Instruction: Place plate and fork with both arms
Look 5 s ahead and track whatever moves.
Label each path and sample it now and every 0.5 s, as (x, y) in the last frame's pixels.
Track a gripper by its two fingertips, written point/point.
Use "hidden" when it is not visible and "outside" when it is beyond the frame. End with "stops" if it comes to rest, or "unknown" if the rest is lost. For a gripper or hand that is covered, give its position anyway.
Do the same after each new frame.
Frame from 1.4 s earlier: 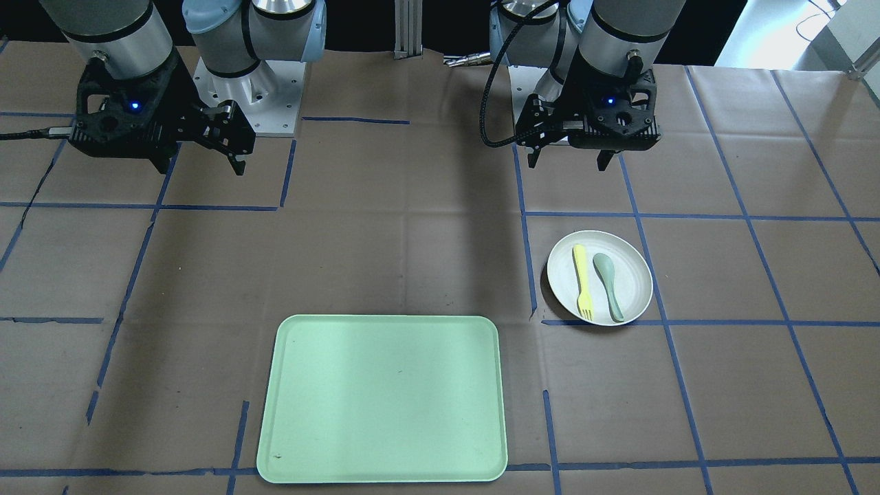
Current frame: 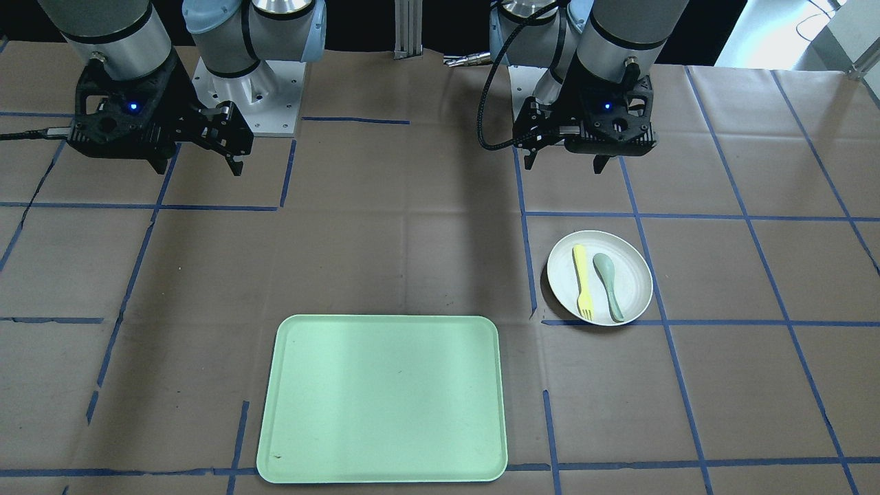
robot's left gripper: (593, 170)/(530, 166) (597, 167)/(534, 163) (615, 185)/(555, 181) (646, 208)/(595, 202) (660, 225)/(615, 218) (673, 246)/(632, 240) (680, 270)/(642, 264) (670, 281)/(636, 274) (657, 280)/(635, 275) (646, 277)/(637, 275) (642, 276)/(637, 275)

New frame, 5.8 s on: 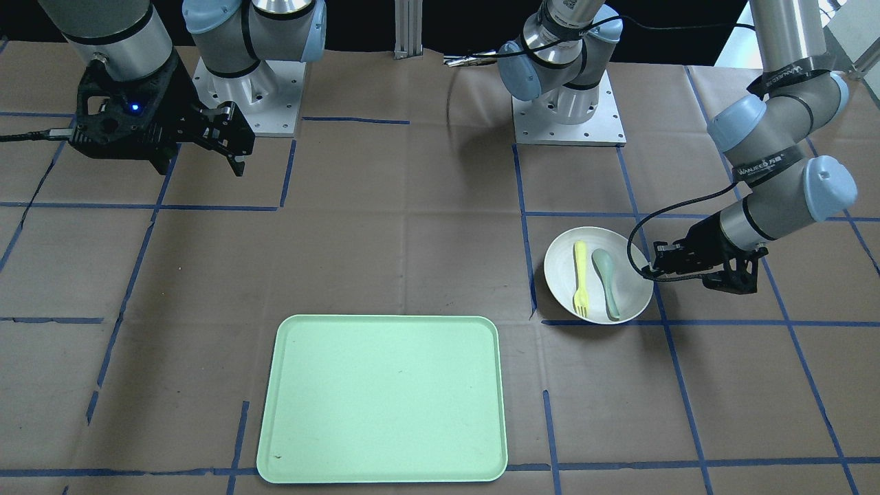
white round plate: (598, 275) (557, 293) (513, 318) (462, 354) (411, 391) (402, 400) (399, 405) stops
yellow plastic fork: (580, 279) (539, 297) (494, 320) (443, 356) (392, 392) (383, 401) (381, 406) stops
grey-green spoon: (606, 282) (567, 301) (524, 326) (474, 363) (424, 400) (415, 409) (412, 413) stops
robot's left gripper: (644, 274)/(642, 274) (627, 288)/(625, 288) (560, 317)/(558, 317) (500, 368)/(498, 367) (469, 395)/(467, 395) (458, 411)/(456, 411) (457, 411)/(454, 410) (482, 392)/(450, 387) (543, 296)/(484, 286) (596, 186)/(529, 180) (612, 175)/(544, 170)
robot's right gripper: (239, 172)/(170, 170) (239, 172)/(170, 170) (239, 172)/(170, 170) (240, 172)/(170, 170) (240, 172)/(170, 170) (239, 172)/(170, 170) (239, 173)/(170, 171) (240, 173)/(170, 171) (235, 186)/(162, 184) (247, 223)/(172, 222) (328, 289)/(259, 284)

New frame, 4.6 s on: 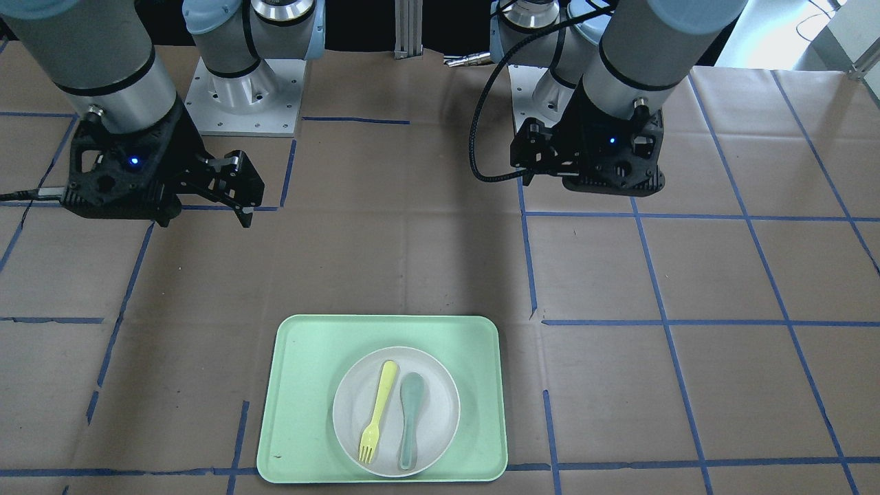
robot's left gripper: (598, 182)/(531, 177) (612, 175)/(545, 170) (609, 170)/(541, 161) (604, 164)/(536, 150) (605, 162)/(537, 148) (606, 162)/(537, 150) (607, 164)/(538, 152) (608, 169)/(539, 157) stops
robot's right gripper: (251, 229)/(177, 227) (338, 295)/(270, 291) (393, 346)/(330, 341) (402, 384)/(347, 380) (387, 392)/(364, 390) (388, 398)/(366, 396) (389, 404)/(368, 402) (389, 409)/(368, 408) (385, 410)/(372, 408) stops

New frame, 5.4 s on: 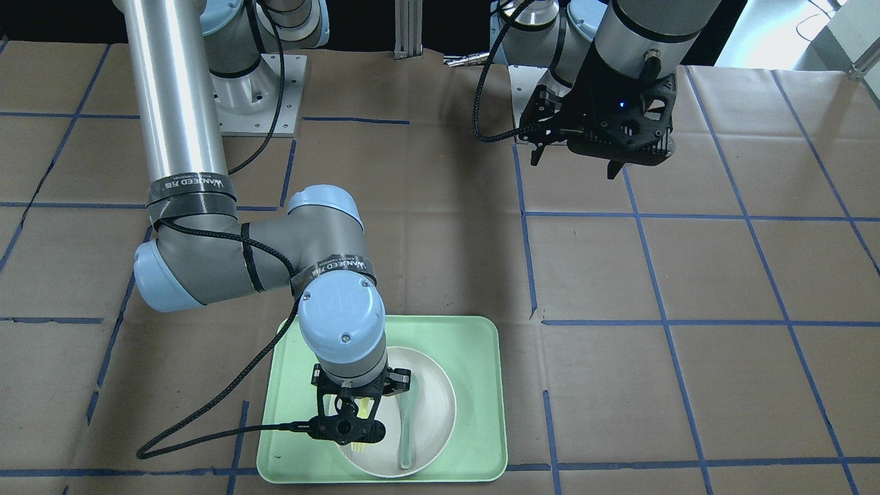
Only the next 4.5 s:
yellow plastic fork: (364, 399) (326, 391) (290, 384) (291, 388) (291, 393) stops
robot's right gripper: (371, 394)/(361, 394) (311, 374)/(301, 373) (297, 378)/(288, 378) (298, 388)/(289, 387) (301, 396)/(285, 395) (309, 390)/(254, 389) (283, 338)/(221, 338) (237, 252)/(168, 251) (237, 188)/(168, 187) (242, 177)/(174, 176)

